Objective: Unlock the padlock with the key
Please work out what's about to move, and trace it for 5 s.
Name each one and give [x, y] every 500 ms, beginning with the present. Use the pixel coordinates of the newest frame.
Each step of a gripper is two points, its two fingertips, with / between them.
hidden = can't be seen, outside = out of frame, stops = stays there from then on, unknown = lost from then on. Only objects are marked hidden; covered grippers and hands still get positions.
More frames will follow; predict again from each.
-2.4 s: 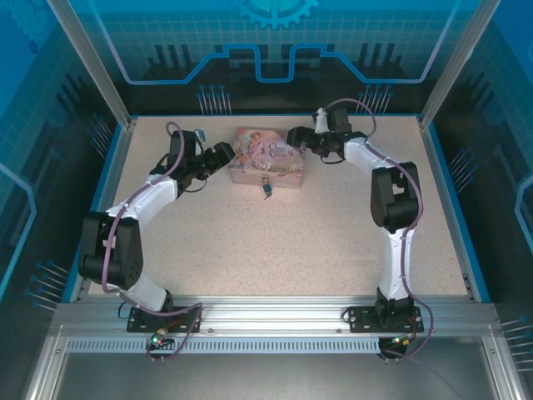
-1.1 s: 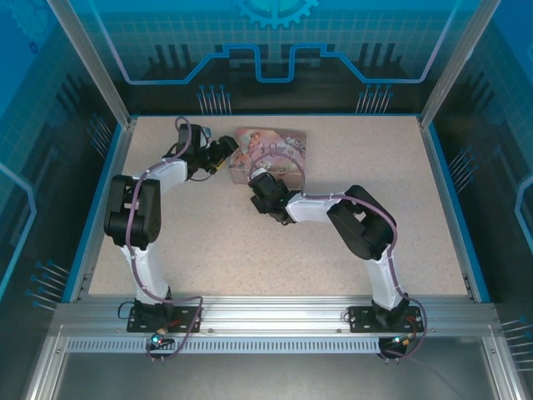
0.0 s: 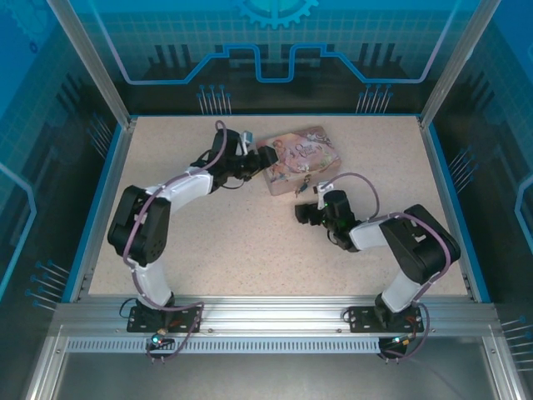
pink illustrated tin box: [299, 160] [299, 160] [299, 160] [299, 160] [299, 160] [299, 159] [300, 158] [302, 157] [304, 155] [305, 152] [306, 150]
small blue padlock: [304, 185] [304, 185] [304, 185] [304, 185] [304, 185] [304, 185] [306, 184] [309, 182] [312, 180] [317, 175] [321, 172]
small metal key: [298, 192] [298, 192] [298, 192] [298, 192] [298, 192] [298, 192] [300, 190] [302, 188] [305, 186] [311, 181] [315, 177]
robot's left gripper: [262, 169]/[277, 159] [266, 137]/[280, 128] [279, 151]/[293, 143] [279, 155]/[293, 146] [279, 157]/[292, 149] [279, 157]/[292, 149] [279, 157]/[292, 148] [279, 158]/[292, 150] [280, 158]/[293, 151] [280, 160]/[294, 154] [279, 160]/[294, 155]
robot's right gripper: [299, 206]/[321, 201] [306, 191]/[318, 192] [302, 190]/[311, 191] [304, 191]/[307, 192] [303, 191]/[309, 192] [304, 189]/[306, 190] [307, 190]/[307, 190] [313, 187]/[313, 187] [314, 184]/[314, 184] [321, 180]/[321, 180] [322, 176]/[322, 176]

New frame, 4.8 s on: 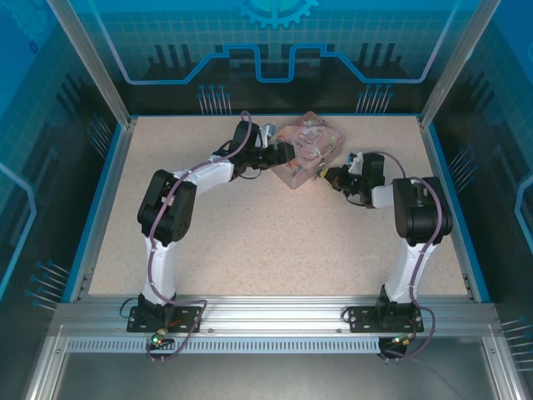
pink illustrated tin box: [306, 150] [307, 155] [309, 159] [307, 159] [305, 159] [302, 159] stops
small blue padlock: [321, 172] [319, 180] [319, 186] [322, 185] [326, 181] [330, 177] [320, 201] [304, 236] stops
small metal key: [315, 177] [313, 187] [313, 195] [316, 192] [320, 188] [325, 184] [315, 209] [301, 247] stops
robot's left gripper: [279, 161]/[294, 155] [276, 163]/[292, 158] [305, 167]/[320, 164] [304, 168]/[319, 166] [305, 167]/[319, 165] [304, 167]/[318, 165] [268, 155]/[285, 147] [237, 161]/[254, 152] [210, 160]/[229, 150] [167, 189]/[194, 180] [170, 201]/[197, 196]
robot's right gripper: [322, 175]/[322, 175] [320, 185]/[320, 185] [320, 193]/[320, 193] [323, 190]/[323, 190] [324, 185]/[324, 185] [332, 179]/[332, 179] [323, 199]/[323, 199] [306, 239]/[308, 239] [322, 221]/[335, 225] [360, 188]/[389, 192] [353, 192]/[380, 191]

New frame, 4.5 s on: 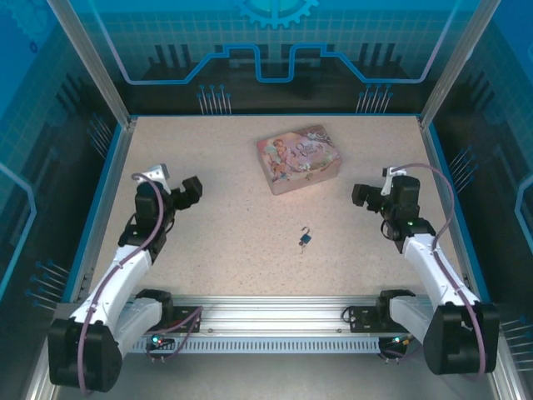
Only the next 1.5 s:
robot's left gripper: [167, 188]/[194, 179] [169, 201]/[197, 196] [180, 191]/[206, 192] [178, 188]/[205, 189]
robot's right gripper: [360, 187]/[389, 192] [353, 192]/[381, 192] [343, 185]/[370, 180] [343, 186]/[370, 181]

